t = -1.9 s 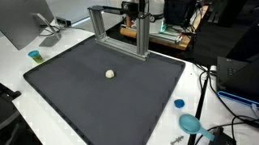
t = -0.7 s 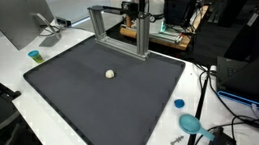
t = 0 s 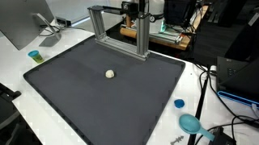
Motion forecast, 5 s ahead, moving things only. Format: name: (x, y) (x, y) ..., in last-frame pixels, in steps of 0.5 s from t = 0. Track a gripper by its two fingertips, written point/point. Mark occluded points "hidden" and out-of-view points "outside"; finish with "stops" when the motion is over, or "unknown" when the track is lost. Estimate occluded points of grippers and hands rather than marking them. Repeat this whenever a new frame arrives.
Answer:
wooden dough roller: (129, 27) (129, 27) (129, 27) (129, 27) (129, 27) (129, 27) (128, 28) (127, 28) (119, 26) (109, 22) (106, 22)
gripper: outside outside (119, 0)/(133, 1) (122, 4)/(135, 6) (123, 4)/(135, 6) (124, 4)/(132, 6) (124, 4)/(132, 6) (122, 5)/(130, 6) outside outside outside

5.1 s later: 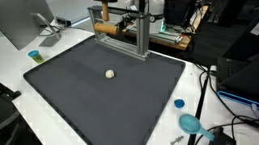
wooden dough roller: (106, 22) (105, 40) (104, 43) (103, 49) (105, 55) (106, 60) (105, 66) (100, 66) (95, 66) (103, 60) (107, 64)
gripper: outside (95, 12)/(104, 15) (94, 16)/(102, 19) (92, 22)/(99, 24) (97, 30)/(103, 32) (99, 39)/(106, 41) (100, 45)/(106, 48) (99, 51)/(104, 55) (89, 42)/(94, 46) (98, 36)/(104, 40) (102, 42)/(109, 46)

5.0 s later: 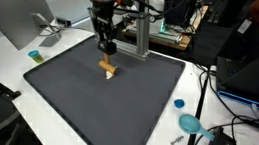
wooden dough roller: (107, 64) (106, 66) (108, 66) (110, 65) (112, 65) (114, 62) (112, 59) (110, 65) (106, 70) (101, 73) (98, 69)
gripper: (102, 42)/(109, 46) (102, 46)/(109, 49) (103, 45)/(109, 49) (102, 47)/(108, 51) (102, 49)/(108, 52) (104, 45)/(111, 47) (102, 37)/(109, 40) (102, 45)/(108, 49) (96, 51)/(102, 54) (90, 55)/(96, 59) (92, 43)/(98, 46)

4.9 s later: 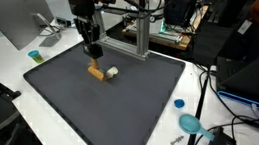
wooden dough roller: (96, 70) (102, 68) (109, 67) (109, 59) (110, 52) (111, 45) (116, 44) (116, 45) (117, 51) (113, 56) (112, 60)
gripper: (88, 46)/(94, 49) (100, 45)/(105, 48) (101, 47)/(107, 51) (101, 48)/(106, 52) (101, 48)/(107, 51) (100, 21)/(108, 22) (112, 22)/(122, 23) (109, 23)/(119, 24) (112, 33)/(122, 32) (108, 42)/(116, 38) (111, 49)/(119, 46)

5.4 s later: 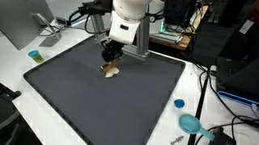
wooden dough roller: (111, 64) (109, 66) (107, 68) (105, 67) (100, 58) (100, 56) (103, 60) (109, 65) stops
gripper: (110, 54)/(118, 50) (116, 58)/(123, 54) (110, 63)/(117, 58) (105, 62)/(113, 57) (94, 40)/(103, 38) (96, 39)/(104, 37) (94, 40)/(102, 37) (103, 50)/(110, 46) (102, 51)/(109, 47) stops

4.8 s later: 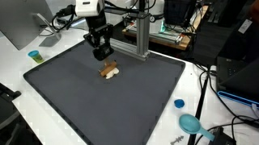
wooden dough roller: (107, 66) (109, 67) (113, 69) (119, 71) (118, 66) (115, 63) (112, 63) (113, 66) (118, 68) (121, 65) (116, 60)
gripper: (101, 52)/(107, 48) (102, 53)/(109, 48) (106, 54)/(111, 49) (110, 57)/(115, 51) (110, 48)/(113, 43) (107, 40)/(110, 36) (104, 44)/(108, 39) (106, 53)/(109, 47) (108, 54)/(110, 48) (111, 53)/(113, 47) (104, 36)/(106, 32)

